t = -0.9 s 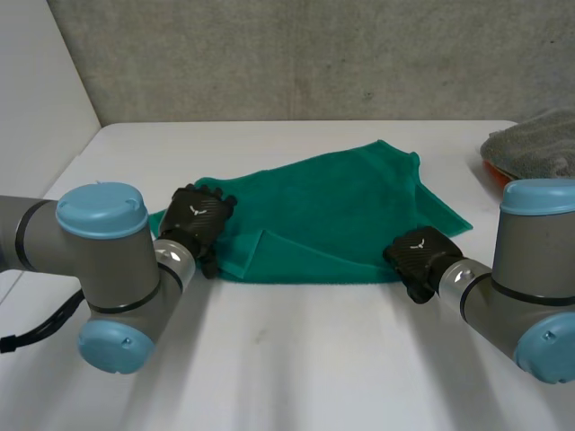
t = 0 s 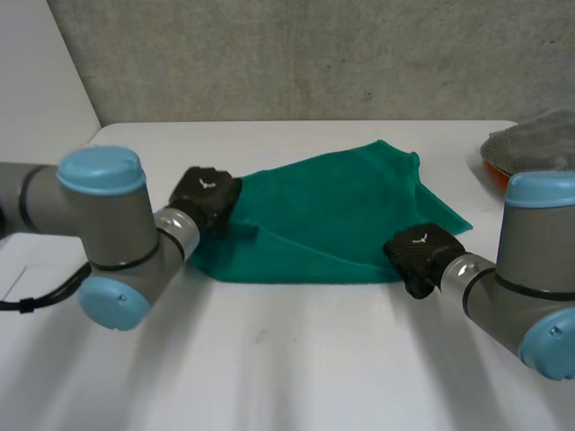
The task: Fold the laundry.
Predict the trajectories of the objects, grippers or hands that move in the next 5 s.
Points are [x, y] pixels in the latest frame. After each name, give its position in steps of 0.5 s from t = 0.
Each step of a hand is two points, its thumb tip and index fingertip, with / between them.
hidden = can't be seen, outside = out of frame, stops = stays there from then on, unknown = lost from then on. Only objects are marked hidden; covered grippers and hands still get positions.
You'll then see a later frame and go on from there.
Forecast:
green towel: [322, 221] [319, 221] [319, 221] [313, 215] [303, 199] [289, 213] [283, 218] [278, 215] [250, 195] [292, 207] [243, 11]
left black-gloved robot hand: [225, 235]/[233, 215] [171, 239]/[179, 215] [199, 248]/[212, 224] [190, 195]/[199, 177] [182, 146]/[181, 124] [156, 214]/[158, 173] [152, 238]/[166, 190] [156, 220]/[182, 179] [124, 142]/[131, 127] [149, 127]/[155, 114] [101, 9]/[108, 1]
right black-gloved robot hand: [418, 295]/[391, 260] [411, 304]/[401, 286] [416, 301]/[402, 276] [419, 293]/[392, 240] [385, 257]/[370, 229] [327, 247]/[300, 194] [310, 260]/[292, 195] [328, 266]/[325, 205] [378, 154]/[363, 130] [406, 188]/[384, 172] [440, 20]/[433, 4]

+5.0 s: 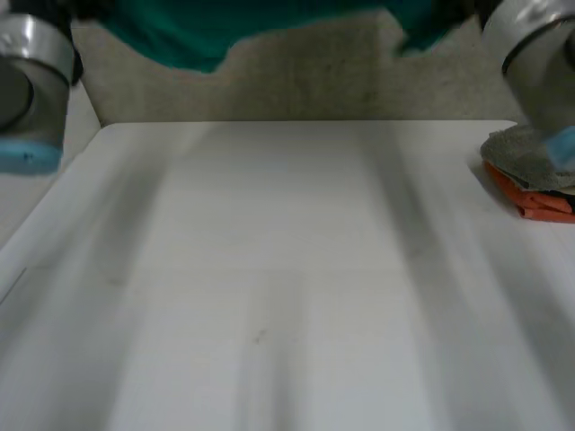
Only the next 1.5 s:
green towel: [243, 11] [294, 151] [317, 214] [310, 275]
left black-gloved robot hand: [101, 9]/[108, 1] [124, 124]/[128, 110] [121, 198]/[126, 184] [97, 300]/[109, 285]
right black-gloved robot hand: [440, 20]/[433, 4] [442, 182]/[440, 154] [475, 252]/[466, 238] [526, 306]/[503, 293]

